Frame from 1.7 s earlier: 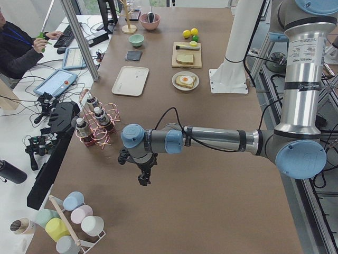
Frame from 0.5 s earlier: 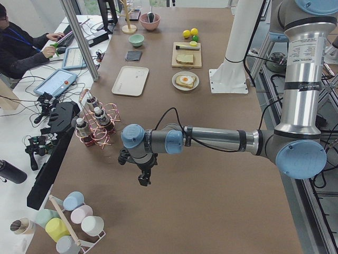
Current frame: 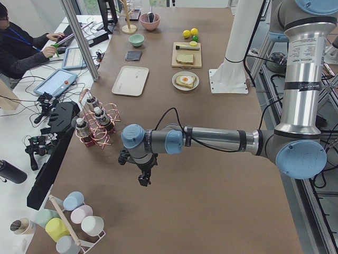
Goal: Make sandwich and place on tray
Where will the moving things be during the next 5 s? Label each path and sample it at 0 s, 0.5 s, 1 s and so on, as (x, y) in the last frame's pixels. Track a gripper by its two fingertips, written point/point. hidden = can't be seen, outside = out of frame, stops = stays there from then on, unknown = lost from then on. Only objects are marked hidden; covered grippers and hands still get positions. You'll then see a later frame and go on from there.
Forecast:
green-handled reacher tool: (70, 35) (70, 36) (70, 36) (72, 39) (73, 41) (74, 44) (75, 46) stops
robot's left gripper: (149, 183)/(156, 166) (149, 183)/(156, 166) (149, 183)/(156, 166) (149, 183)/(156, 165) (147, 179)/(153, 162) (135, 160)/(145, 145) (125, 138)/(136, 124) (128, 120)/(138, 108) (144, 99)/(150, 87) (158, 86)/(162, 74) (168, 85)/(171, 74)
robot's right gripper: (175, 7)/(174, 2) (175, 7)/(174, 2) (175, 7)/(174, 2) (175, 7)/(174, 2) (174, 7)/(173, 2) (171, 7)/(170, 3) (167, 4)/outside (163, 2)/outside (163, 9)/(163, 5) (164, 23)/(165, 19) (170, 39)/(172, 35)

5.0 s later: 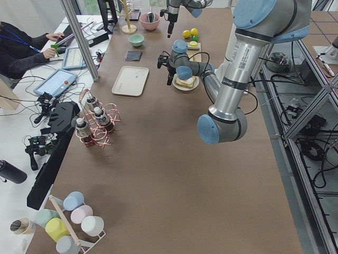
plain bread slice: (185, 59) hidden hidden hidden hidden hidden hidden hidden hidden (185, 78) (185, 78)
robot's right gripper: (169, 38)/(171, 35) (177, 50)/(179, 46) (182, 56)/(183, 53) (183, 57)/(184, 55) (184, 57)/(184, 56) (182, 54)/(182, 53) (179, 52)/(179, 52) (181, 58)/(181, 58) (183, 67)/(183, 66) (184, 71)/(184, 71) (185, 73)/(185, 73)

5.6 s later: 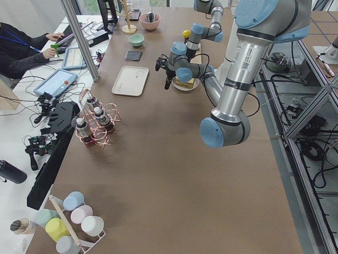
robot's left gripper: (166, 89)/(169, 79) (166, 89)/(170, 79) (169, 88)/(172, 78) (174, 87)/(177, 77) (176, 88)/(178, 78) (176, 93)/(179, 83) (179, 93)/(181, 86) (182, 92)/(183, 88) (183, 92)/(184, 88) stops
robot's right gripper: (184, 74)/(184, 73) (179, 66)/(180, 62) (171, 49)/(172, 45) (168, 35)/(167, 29) (170, 17)/(168, 12) (172, 7)/(170, 2) stops

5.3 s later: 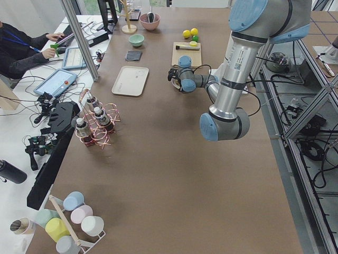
plain bread slice: hidden hidden (160, 68) (140, 68) hidden hidden hidden (133, 74) stops
round white plate: (184, 80) (174, 76) (164, 73) (140, 71) (136, 73) (132, 75) stops
green-handled reacher tool: (75, 47) (73, 41) (71, 34) (71, 32) (72, 33) stops
robot's left gripper: (182, 90)/(182, 90) (175, 86)/(175, 86) (159, 83)/(159, 82) (139, 82)/(139, 81) (127, 81)/(128, 80) (127, 83)/(127, 83) (130, 83)/(130, 82) (126, 85)/(129, 76) (133, 86)/(136, 75) (145, 93)/(148, 81) (145, 121)/(151, 108)

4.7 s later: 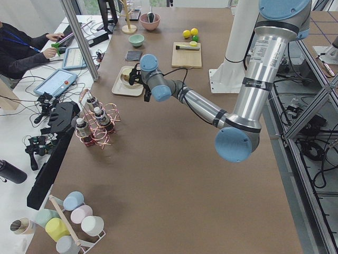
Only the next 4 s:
robot's left gripper: (148, 100)/(152, 87) (139, 133)/(148, 120) (138, 172)/(149, 157) (151, 195)/(160, 178) stops

